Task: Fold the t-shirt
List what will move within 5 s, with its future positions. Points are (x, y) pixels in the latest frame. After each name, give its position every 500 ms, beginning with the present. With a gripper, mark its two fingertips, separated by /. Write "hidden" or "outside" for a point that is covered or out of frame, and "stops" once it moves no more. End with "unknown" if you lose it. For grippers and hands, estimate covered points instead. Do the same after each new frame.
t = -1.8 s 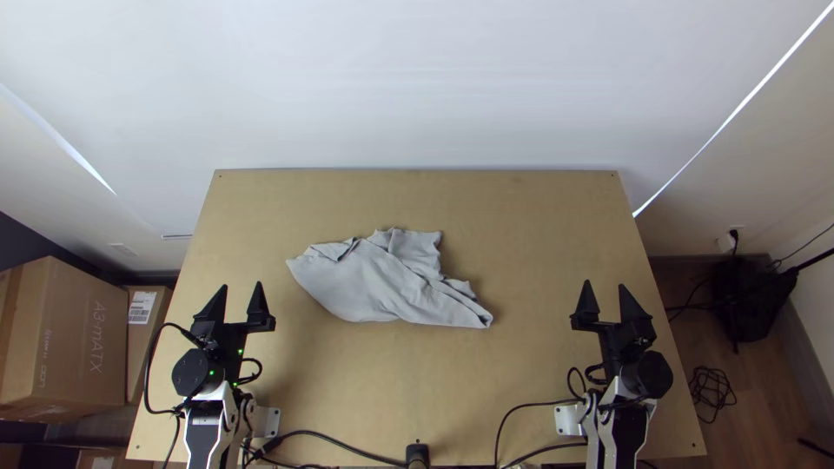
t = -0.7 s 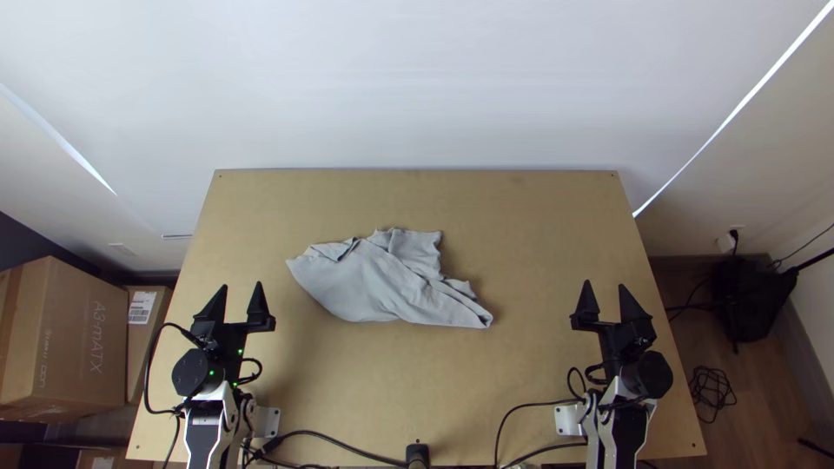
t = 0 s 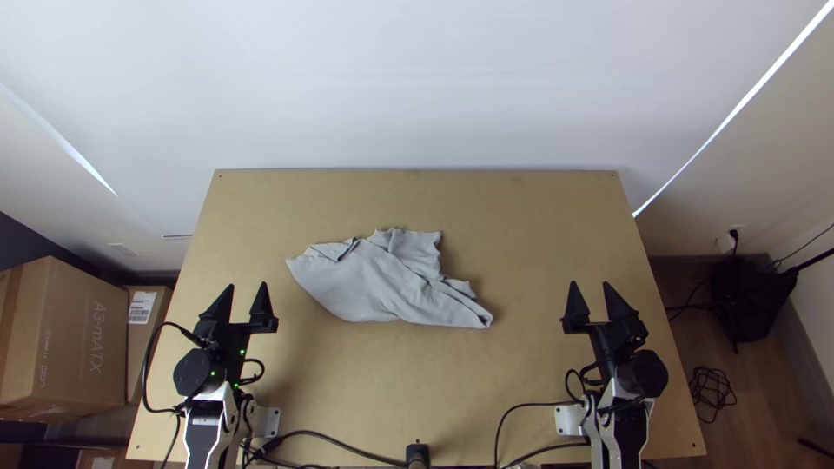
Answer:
light grey t-shirt: (387, 280) (387, 280) (387, 280) (387, 280) (387, 280) (387, 280) (387, 280) (384, 279) (369, 285) (360, 290) (357, 291)
robot's left gripper: (236, 285)/(272, 284) (247, 284)/(283, 288) (247, 282)/(284, 284) (246, 235)/(285, 239) (256, 241)/(293, 238) (245, 254)/(278, 243) (230, 258)/(263, 243) (233, 267)/(265, 252) (226, 273)/(259, 260) (207, 276)/(240, 260) (263, 303)/(296, 300)
robot's right gripper: (571, 280)/(606, 281) (567, 280)/(600, 281) (558, 262)/(594, 256) (496, 212)/(532, 199) (424, 199)/(458, 191) (375, 240)/(407, 242) (366, 261)/(397, 263) (359, 276)/(390, 277) (306, 277)/(337, 266) (270, 279)/(303, 263) (330, 207)/(367, 205)

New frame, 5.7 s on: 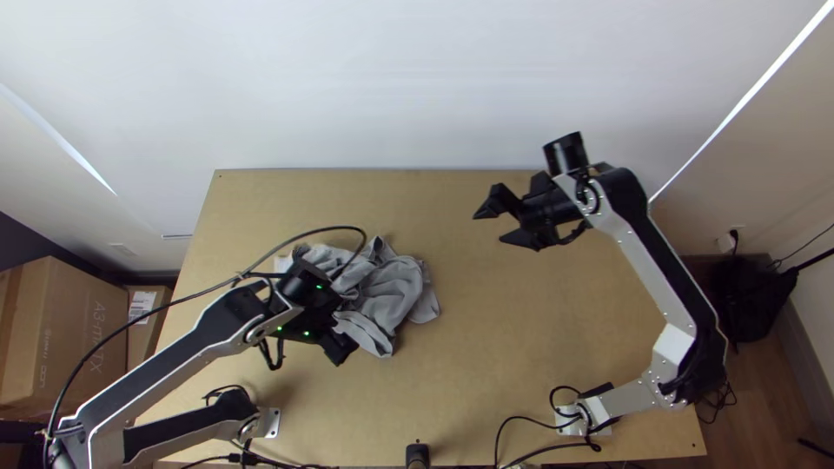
light grey t-shirt: (354, 292) (354, 292) (354, 292) (354, 290) (350, 287) (338, 283) (323, 285) (317, 285) (312, 286) (307, 287) (316, 281)
robot's left gripper: (335, 326)/(360, 353) (360, 341)/(379, 375) (374, 343)/(391, 377) (378, 338)/(395, 371) (310, 286)/(341, 307) (255, 266)/(255, 266) (161, 266)/(204, 259) (153, 267)/(195, 257) (163, 264)/(163, 264) (153, 272)/(153, 272) (152, 272)/(152, 272)
robot's right gripper: (468, 215)/(497, 238) (512, 228)/(538, 257) (521, 236)/(546, 266) (514, 248)/(539, 275) (451, 274)/(483, 290) (392, 264)/(425, 274) (368, 248)/(400, 261) (389, 249)/(420, 257) (402, 282)/(434, 286) (387, 272)/(416, 275) (386, 272)/(414, 275)

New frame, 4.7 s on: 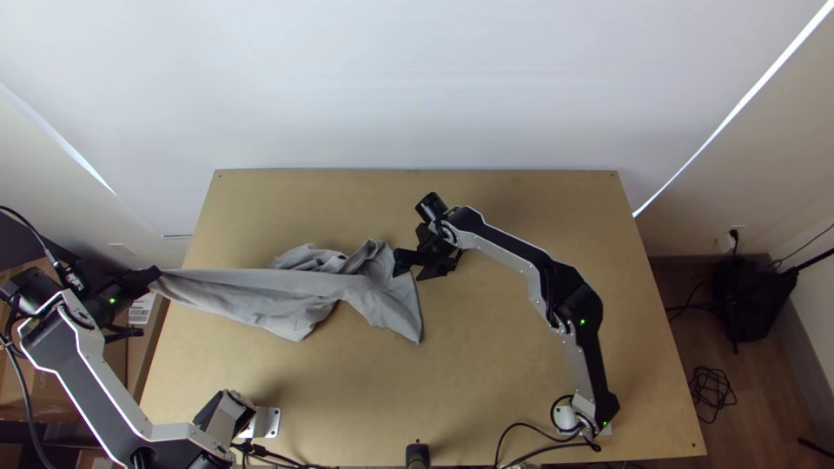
light grey t-shirt: (305, 288) (323, 276) (341, 264) (358, 251) (410, 180) (415, 172) (412, 224) (406, 319) (410, 330) (413, 312) (417, 275)
robot's left gripper: (151, 272)/(151, 272) (152, 272)/(152, 272) (159, 270)/(159, 270) (223, 238)/(223, 238) (226, 147)/(226, 147) (131, 61)/(131, 61) outside (152, 187)/(152, 187) (235, 239)/(268, 233) (282, 210)/(282, 210) (281, 180)/(305, 174)
robot's right gripper: (388, 276)/(417, 279) (385, 273)/(413, 276) (414, 253)/(443, 256) (499, 190)/(530, 196) (582, 124)/(624, 127) (660, 91)/(713, 92) outside (678, 176)/(678, 176) (525, 218)/(552, 222) (506, 195)/(530, 203) (496, 154)/(523, 163)

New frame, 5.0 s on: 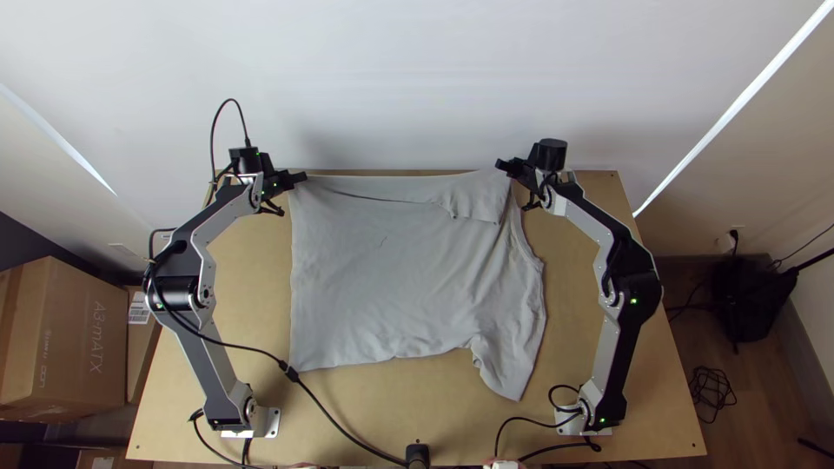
robot's left gripper: (281, 180)/(305, 174) (279, 162)/(307, 154) (250, 156)/(283, 146) (253, 216)/(290, 214) (253, 228)/(290, 227) (254, 234)/(291, 233) (250, 240)/(287, 241) (259, 306)/(291, 323) (267, 352)/(293, 375) (278, 357)/(303, 378) (285, 357)/(309, 377)
robot's right gripper: (496, 154)/(523, 163) (513, 146)/(541, 157) (573, 162)/(601, 181) (559, 268)/(584, 286) (543, 300)/(568, 316) (537, 307)/(561, 322) (521, 309)/(546, 320) (522, 310)/(548, 319) stops

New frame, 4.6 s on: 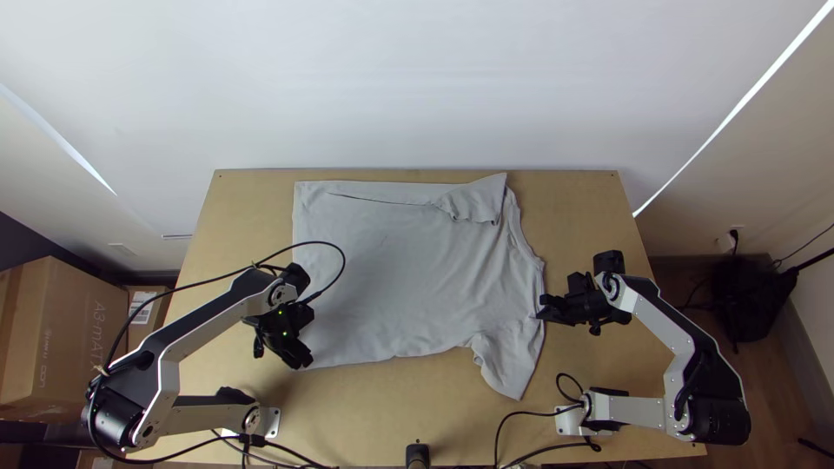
light grey t-shirt: (417, 275) (418, 275) (425, 248) (425, 208) (415, 148) (406, 177) (398, 266) (397, 321) (402, 320) (402, 305) (401, 286)
robot's left gripper: (280, 356)/(305, 376) (286, 356)/(310, 377) (277, 292)/(308, 303) (243, 192)/(284, 196) (149, 64)/(201, 58) outside/(28, 30) outside (188, 221)/(233, 219) (235, 222)/(271, 219) (259, 206)/(290, 201) (271, 189)/(300, 184)
robot's right gripper: (525, 312)/(551, 321) (527, 308)/(554, 318) (542, 287)/(569, 297) (566, 191)/(597, 198) (604, 64)/(648, 70) (768, 66)/(811, 62) outside (553, 210)/(584, 211) (515, 223)/(542, 228) (504, 203)/(530, 212) (498, 180)/(522, 190)

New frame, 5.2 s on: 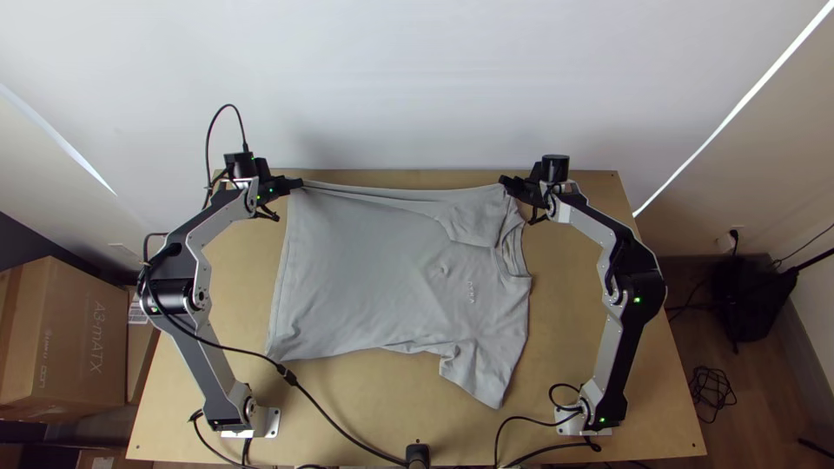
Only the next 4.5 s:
robot's left gripper: (274, 185)/(302, 180) (283, 196)/(309, 187) (275, 212)/(301, 202) (275, 234)/(301, 224) (277, 254)/(303, 245) (244, 258)/(271, 245) (227, 255)/(256, 243) (227, 250)/(256, 239) (225, 257)/(254, 245) (217, 296)/(251, 300)
robot's right gripper: (495, 176)/(519, 187) (500, 174)/(524, 189) (505, 187)/(530, 203) (502, 220)/(529, 233) (501, 243)/(527, 256) (528, 249)/(553, 268) (527, 303)/(556, 322) (515, 337)/(545, 354) (504, 342)/(533, 356) (500, 343)/(529, 356)

